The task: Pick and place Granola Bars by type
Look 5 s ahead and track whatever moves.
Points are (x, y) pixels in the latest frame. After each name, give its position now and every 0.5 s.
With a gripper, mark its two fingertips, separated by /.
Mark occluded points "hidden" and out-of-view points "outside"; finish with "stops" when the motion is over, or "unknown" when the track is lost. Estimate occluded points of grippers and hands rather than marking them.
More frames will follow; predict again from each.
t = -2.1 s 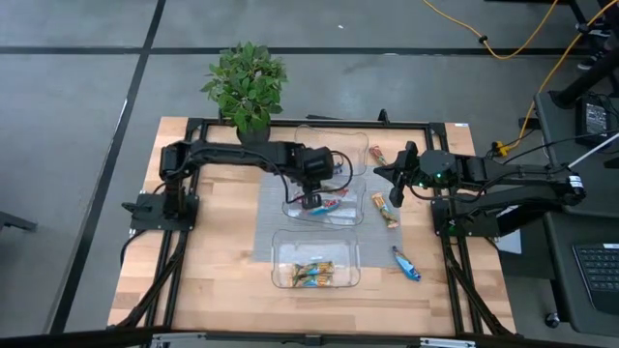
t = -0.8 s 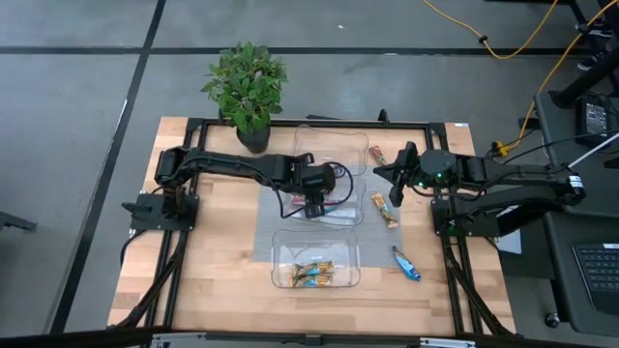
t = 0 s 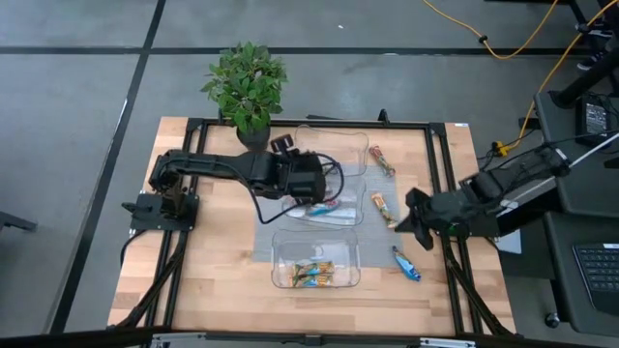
blue granola bar: (406, 264) (406, 264) hidden hidden (408, 264) (410, 266) (412, 268) hidden (387, 173) (362, 164) (338, 155)
robot's right gripper: (396, 231)/(396, 231) (410, 260)/(410, 260) (402, 263)/(411, 255) (395, 259)/(406, 248) (398, 259)/(405, 251) (404, 260)/(406, 258) (406, 246)/(408, 244) (403, 207)/(405, 204) (382, 163)/(383, 161) (351, 144)/(351, 142) (334, 150)/(335, 148)

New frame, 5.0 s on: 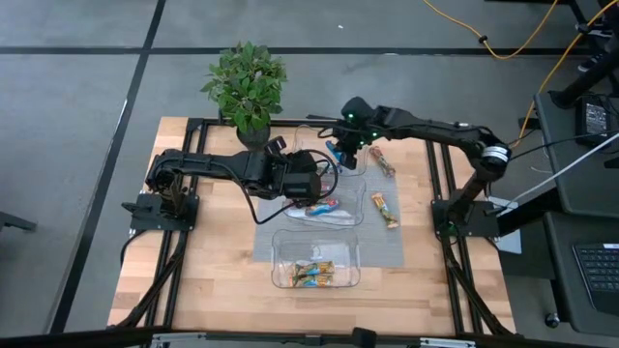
robot's right gripper: (334, 150)/(335, 148) (332, 155)/(333, 153) (332, 156)/(333, 152) (338, 152)/(340, 143) (373, 164)/(376, 156) (390, 194)/(395, 188) (385, 205)/(395, 195) (381, 208)/(391, 198) (379, 213)/(389, 202) (380, 211)/(385, 205) (385, 211)/(386, 210)

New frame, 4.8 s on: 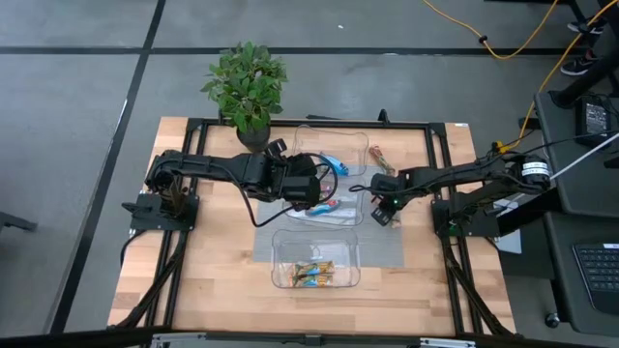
gold granola bar: (387, 211) (390, 208) (386, 206) (381, 205) (359, 226) (335, 248) (322, 256) (318, 252) (314, 254) stops
robot's left gripper: (300, 166)/(302, 169) (300, 167)/(302, 169) (300, 166)/(302, 169) (300, 163)/(301, 165) (298, 154)/(299, 156) (282, 145)/(283, 147) (280, 152)/(281, 154) stops
robot's right gripper: (382, 211)/(384, 209) (388, 207)/(390, 205) (389, 202)/(390, 200) (376, 207)/(376, 204) (354, 227)/(352, 224) (334, 255)/(332, 252) (321, 260)/(319, 257) (321, 257)/(318, 252) (321, 252)/(317, 241) (333, 221)/(331, 211) (355, 181)/(358, 170)

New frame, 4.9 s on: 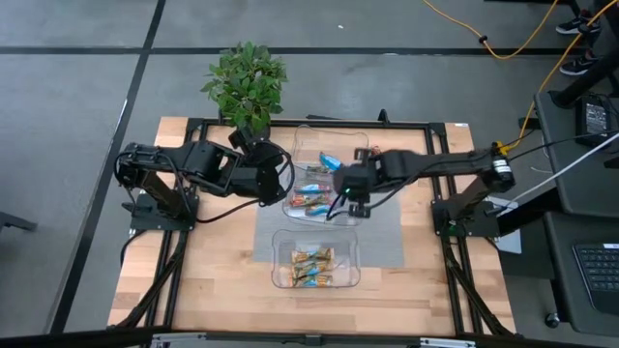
red granola bar: (382, 161) (382, 161) (382, 161) (382, 161) (382, 161) (382, 161) (382, 161) (382, 160) hidden (403, 141) (395, 119)
robot's right gripper: (350, 191)/(352, 180) (377, 151)/(381, 141) (395, 127)/(402, 118) (387, 153)/(394, 143) (383, 163)/(392, 152) (380, 168)/(388, 157) (380, 167)/(386, 161) (384, 166)/(385, 164) (392, 162)/(393, 161) (401, 149)/(402, 148) (398, 124)/(399, 123)

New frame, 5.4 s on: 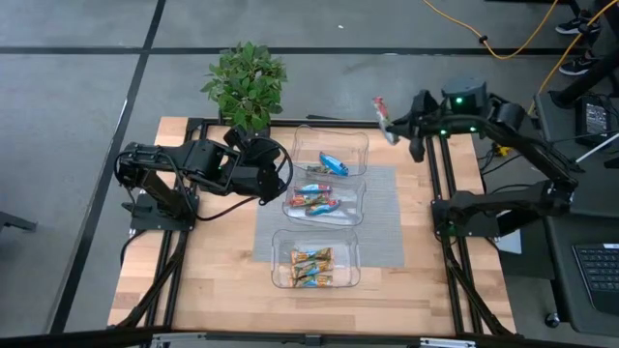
red granola bar: (385, 121) (335, 153) (333, 182) (333, 202) (335, 206) (337, 211) stops
robot's left gripper: (274, 151)/(276, 153) (274, 152)/(276, 154) (275, 153)/(276, 155) (275, 153)/(276, 155) (275, 153)/(276, 155) (276, 156)/(277, 158) (251, 148)/(253, 150) (228, 178)/(228, 180) (236, 197)/(235, 199) (248, 194)/(247, 197) (248, 195)/(248, 198)
robot's right gripper: (387, 129)/(387, 127) (342, 160)/(342, 158) (333, 191)/(333, 189) (342, 202)/(342, 200) (342, 205)/(342, 199) (337, 188)/(338, 174) (369, 138)/(377, 123) (376, 142)/(384, 127) (376, 149)/(383, 135) (374, 167)/(380, 153) (360, 176)/(362, 158)

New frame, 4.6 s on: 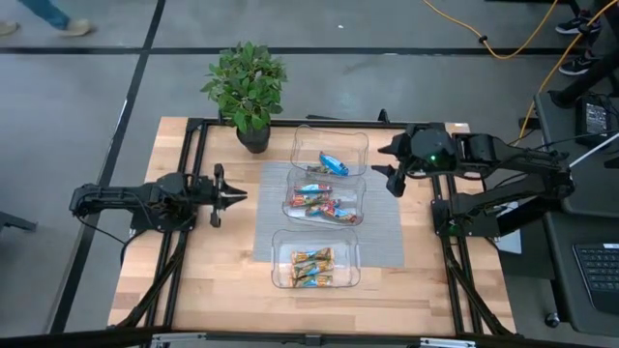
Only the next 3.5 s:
robot's right gripper: (373, 167)/(379, 152) (361, 183)/(361, 165) (382, 212)/(376, 198) (397, 232)/(389, 218) (388, 216)/(385, 202) (389, 203)/(387, 190) (392, 218)/(388, 204) (392, 219)/(388, 205)

